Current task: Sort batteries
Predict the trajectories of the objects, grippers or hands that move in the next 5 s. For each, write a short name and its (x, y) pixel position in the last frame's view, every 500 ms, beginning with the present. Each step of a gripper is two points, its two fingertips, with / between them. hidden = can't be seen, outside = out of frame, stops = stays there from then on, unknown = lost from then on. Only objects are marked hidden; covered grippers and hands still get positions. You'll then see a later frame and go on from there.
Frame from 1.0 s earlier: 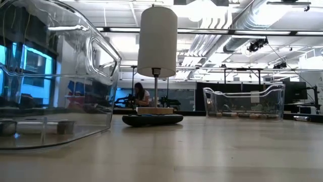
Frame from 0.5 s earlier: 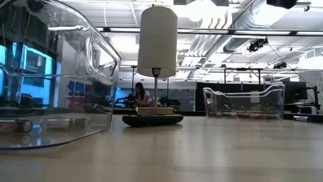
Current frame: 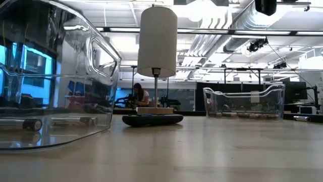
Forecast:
silver and black battery: (14, 124) (25, 123) (34, 122) stops
robot's left gripper: (82, 13)/(82, 13) (75, 34)/(75, 34) (76, 35)/(76, 35) (76, 35)/(76, 35) (76, 35)/(76, 35) (75, 34)/(75, 34) (75, 34)/(75, 34) (78, 39)/(78, 39) stops
robot's right gripper: outside (248, 11)/(248, 11) (241, 24)/(241, 24) (249, 50)/(249, 50) (262, 86)/(262, 86) (262, 40)/(262, 40) (261, 38)/(261, 38) (261, 43)/(261, 43) stops

